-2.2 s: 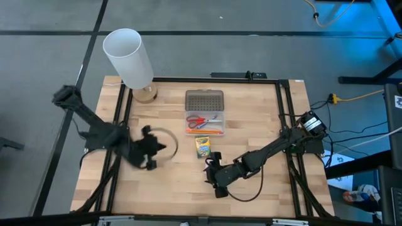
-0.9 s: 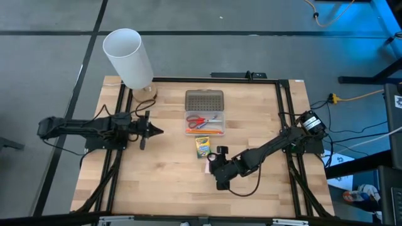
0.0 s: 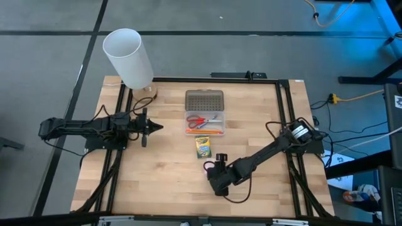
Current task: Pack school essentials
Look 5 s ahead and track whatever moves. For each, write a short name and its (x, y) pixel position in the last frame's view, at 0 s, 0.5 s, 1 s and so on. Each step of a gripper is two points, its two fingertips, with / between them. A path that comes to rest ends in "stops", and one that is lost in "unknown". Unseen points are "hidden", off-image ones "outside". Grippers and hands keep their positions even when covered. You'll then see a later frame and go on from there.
robot's right gripper: (213, 179)/(213, 170) (214, 175)/(215, 168) (215, 171)/(215, 170) (216, 170)/(216, 170) (214, 171)/(214, 171) (213, 166)/(213, 166) (217, 174)/(218, 167) (215, 171)/(218, 158) (213, 171)/(215, 158) (210, 172)/(213, 158) (210, 175)/(212, 162)

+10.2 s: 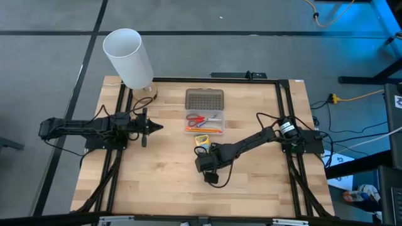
robot's right gripper: (209, 173)/(212, 158) (209, 173)/(212, 157) (207, 172)/(210, 156) (209, 175)/(211, 159) (209, 175)/(211, 159) (209, 173)/(211, 157) (208, 170)/(211, 155) (208, 165)/(210, 154) (208, 162)/(210, 157) (206, 161)/(206, 159) (202, 126)/(202, 125)

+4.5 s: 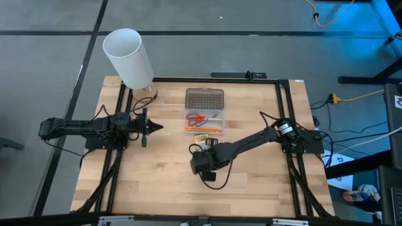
robot's right gripper: (206, 161)/(206, 159) (202, 126)/(202, 125) (204, 118)/(206, 115) (201, 121)/(204, 114) (199, 125)/(204, 114) (204, 128)/(209, 118) (207, 154)/(208, 142) (197, 148)/(205, 140) (195, 148)/(204, 140) (195, 148)/(204, 141) (193, 151)/(202, 143)

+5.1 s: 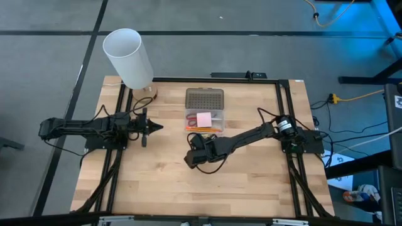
robot's right gripper: (192, 153)/(201, 145) (195, 150)/(208, 143) (195, 150)/(208, 145) (195, 150)/(209, 144) (195, 147)/(209, 140) (197, 147)/(211, 141) (198, 148)/(212, 142) (199, 152)/(213, 145) (198, 149)/(212, 143) (199, 149)/(208, 144) (199, 159)/(206, 154)

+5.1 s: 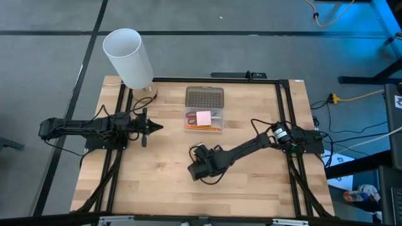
yellow and green crayon box: (202, 152) (203, 131) hidden hidden hidden hidden (201, 122) hidden hidden (200, 122) (200, 122)
robot's right gripper: (198, 160)/(205, 154) (196, 142)/(202, 135) (203, 125)/(209, 118) (199, 126)/(205, 117) (200, 130)/(205, 119) (200, 130)/(205, 118) (201, 127)/(207, 112) (202, 136)/(208, 119) (207, 147)/(212, 129) (222, 147)/(224, 129) (226, 135)/(229, 118)

